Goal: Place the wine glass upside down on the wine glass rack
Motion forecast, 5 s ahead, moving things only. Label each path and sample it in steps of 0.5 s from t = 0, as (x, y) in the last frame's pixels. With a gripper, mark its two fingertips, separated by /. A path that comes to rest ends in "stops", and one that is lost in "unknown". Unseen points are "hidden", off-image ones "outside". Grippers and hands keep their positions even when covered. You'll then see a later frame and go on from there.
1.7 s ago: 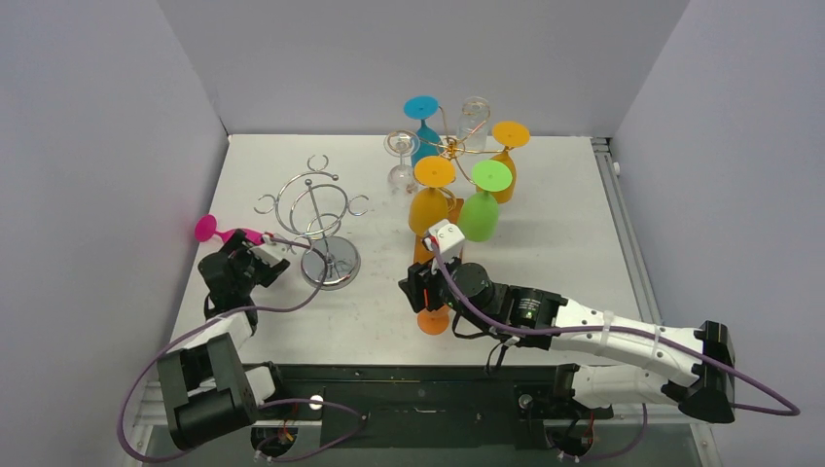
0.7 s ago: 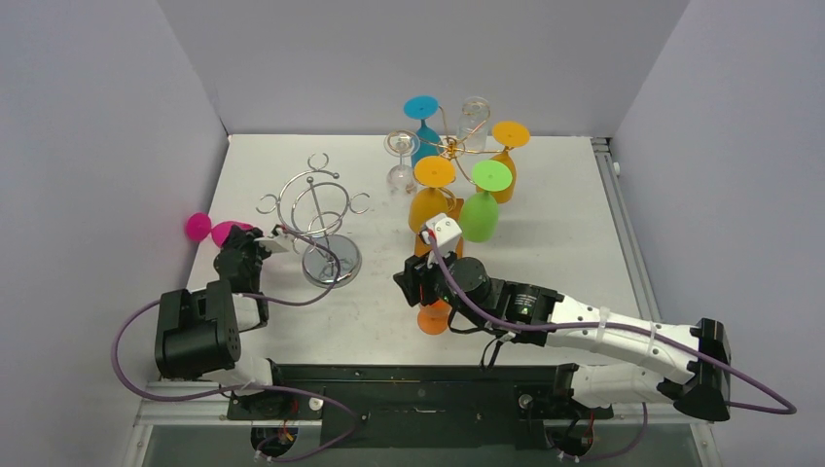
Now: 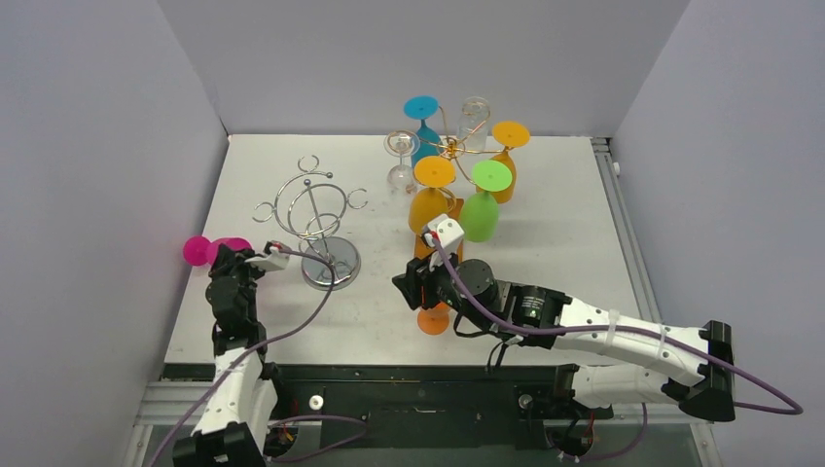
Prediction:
pink wine glass: (218, 250) (223, 242) (228, 234) (238, 230) (272, 245) (288, 254) (307, 229) (338, 226) (355, 294) (343, 328) (333, 344)
robot's left gripper: (222, 244)/(223, 244) (224, 246)/(225, 247) (218, 225)/(220, 226) (203, 225)/(205, 226) (240, 251)/(242, 253) (245, 256)/(247, 258) (221, 229)/(285, 269) (227, 231)/(295, 286) (270, 210)/(309, 268) (300, 256)/(316, 301) (309, 270)/(317, 298)
robot's right gripper: (394, 278)/(410, 267) (394, 272)/(409, 260) (388, 269)/(403, 255) (357, 245)/(376, 227) (338, 206)/(352, 189) (331, 209)/(339, 195) (334, 208)/(336, 205) (395, 181)/(398, 177) (375, 257)/(375, 253) (363, 278)/(363, 274) (347, 300)/(347, 296)

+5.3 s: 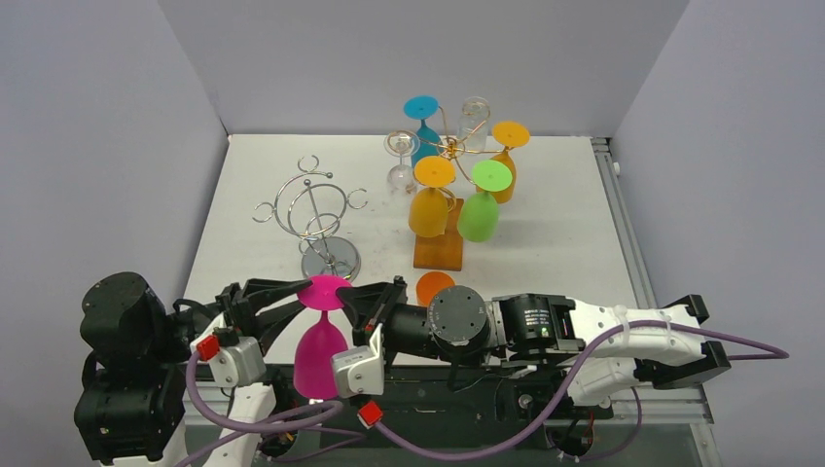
pink wine glass: (321, 342) (329, 298) (324, 280) (309, 281) (309, 281) (314, 271) stops
robot's left gripper: (313, 282)/(316, 292) (309, 269)/(310, 270) (273, 233)/(273, 235) (256, 233)/(257, 235) (293, 255)/(293, 257) (299, 243)/(299, 244) (301, 239)/(301, 247) (300, 235)/(299, 262) (285, 233)/(296, 274) (249, 204)/(292, 243) (257, 197)/(304, 232)
robot's right gripper: (336, 296)/(335, 292) (337, 281)/(339, 254) (402, 258)/(414, 232) (415, 241)/(432, 221) (412, 238)/(428, 221) (409, 238)/(425, 223) (410, 238)/(426, 223) (418, 251)/(438, 234) (424, 289)/(449, 266) (441, 296)/(461, 279) (446, 292)/(450, 289)

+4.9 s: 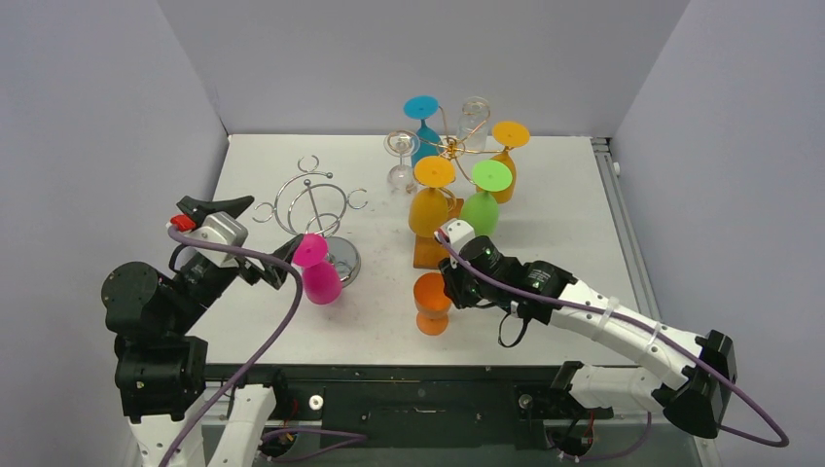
orange wine glass: (433, 302) (419, 274) (415, 223) (385, 190) (354, 158) (323, 125) (283, 76) (305, 110) (316, 139) (315, 156) (298, 168)
robot's left gripper: (255, 196)/(302, 231) (274, 204)/(315, 241) (300, 200)/(327, 228) (311, 207)/(330, 243) (321, 196)/(322, 198) (252, 103)/(254, 104) (243, 55)/(244, 56) (288, 90)/(288, 91) (305, 122)/(305, 123) (306, 139)/(307, 142) (289, 142)/(290, 146)
robot's right gripper: (446, 292)/(453, 287) (441, 255)/(443, 253) (456, 202)/(459, 199) (440, 189)/(442, 186) (419, 200)/(422, 195) (431, 238)/(456, 213) (443, 238)/(469, 216) (444, 230)/(469, 212) (447, 227)/(470, 211) (447, 229)/(469, 212) (445, 232)/(466, 217)

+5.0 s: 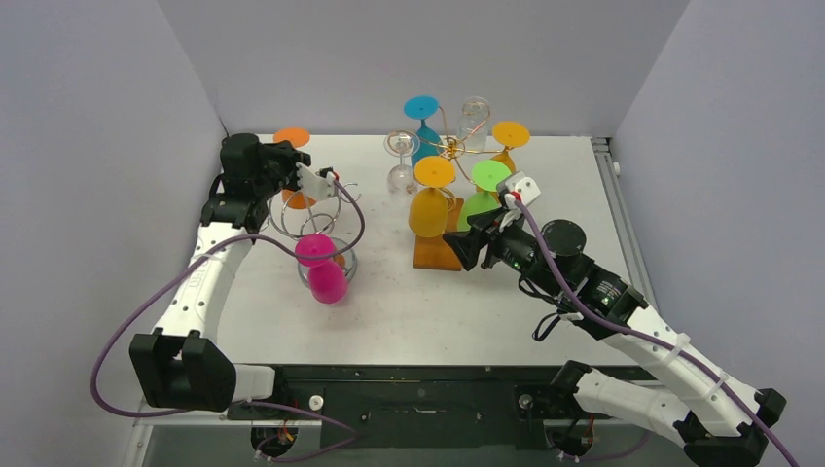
pink wine glass: (324, 270) (324, 270) (322, 270) (322, 268) (322, 267) (330, 263) (340, 258) (349, 253) (344, 253) stops
orange wine glass: (297, 169) (294, 168) (297, 177) (301, 186) (303, 192) (308, 191) (316, 187) (323, 183) (330, 179) stops
silver wire glass rack: (313, 223) (313, 223) (313, 223) (313, 223) (314, 223) (320, 222) (327, 221) (335, 220) stops
robot's left gripper: (289, 143)/(289, 146) (287, 145)/(288, 148) (287, 153)/(287, 156) (290, 165)/(290, 171) (259, 123)/(284, 164) (159, 135)/(216, 147) (204, 230)/(245, 226) (244, 222)/(282, 220) (244, 211)/(281, 207) (219, 231)/(255, 220) (251, 239)/(286, 230)
robot's right gripper: (445, 233)/(466, 217) (445, 234)/(466, 219) (446, 236)/(467, 221) (447, 238)/(467, 223) (445, 235)/(471, 217) (516, 188)/(551, 191) (580, 209)/(607, 232) (580, 226)/(606, 247) (584, 214)/(611, 235) (585, 215)/(612, 235) (589, 219)/(618, 240)

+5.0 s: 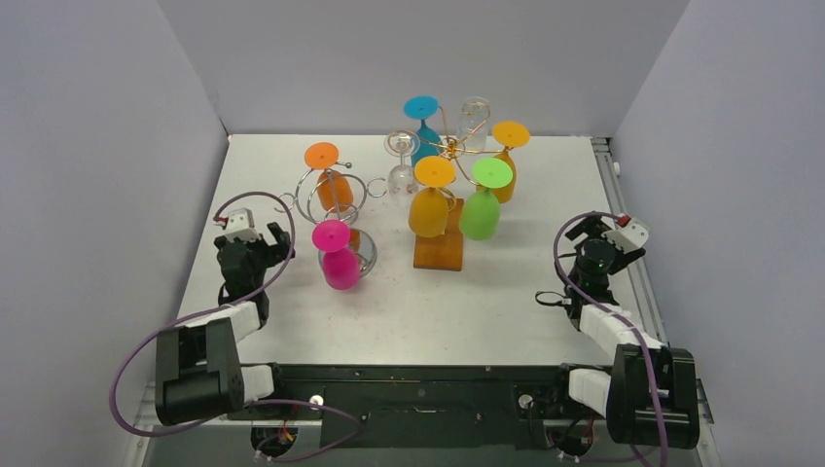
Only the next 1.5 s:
robot's left gripper: (252, 240)/(286, 232) (270, 244)/(305, 241) (275, 234)/(311, 235) (272, 237)/(308, 236)
robot's right gripper: (589, 220)/(618, 242) (585, 230)/(615, 251) (566, 231)/(598, 247) (567, 230)/(600, 247)

